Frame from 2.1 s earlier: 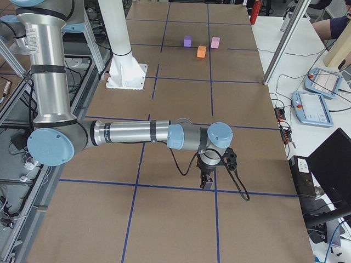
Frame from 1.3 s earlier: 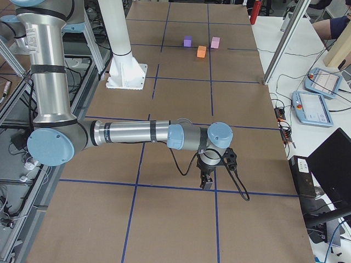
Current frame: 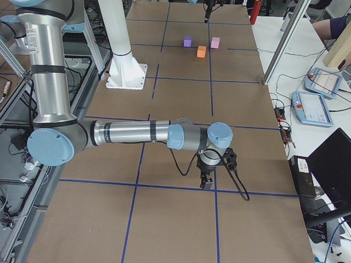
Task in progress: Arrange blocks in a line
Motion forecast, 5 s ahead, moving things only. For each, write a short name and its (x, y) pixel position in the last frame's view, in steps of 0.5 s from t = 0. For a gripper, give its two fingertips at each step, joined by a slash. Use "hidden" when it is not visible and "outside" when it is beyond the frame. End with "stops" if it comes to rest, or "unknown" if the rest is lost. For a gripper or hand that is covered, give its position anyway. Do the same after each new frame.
orange block: (201, 52) (201, 52) (201, 52) (201, 52) (201, 52) (201, 52) (203, 49) (205, 45) (206, 40) (205, 37) (203, 34)
left gripper: (206, 23)/(206, 19) (204, 32)/(205, 28) (203, 41)/(204, 36) (202, 48)/(203, 44) (202, 50)/(203, 46) (201, 52)/(202, 48) (202, 50)/(203, 47) (204, 46)/(205, 42) (205, 42)/(206, 38) (204, 38)/(205, 34) (203, 36)/(204, 32)

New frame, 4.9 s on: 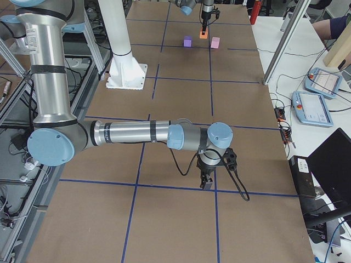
orange block: (203, 33) (203, 36) (203, 39) (203, 41) stops
left gripper: (203, 35)/(204, 31) (203, 38)/(204, 34) (203, 41)/(203, 37) (202, 43)/(203, 39) (202, 43)/(203, 39) (202, 43)/(202, 39) (204, 39)/(204, 35) (207, 33)/(207, 29) (208, 24)/(209, 20) (208, 13)/(209, 9) (208, 7)/(209, 3)

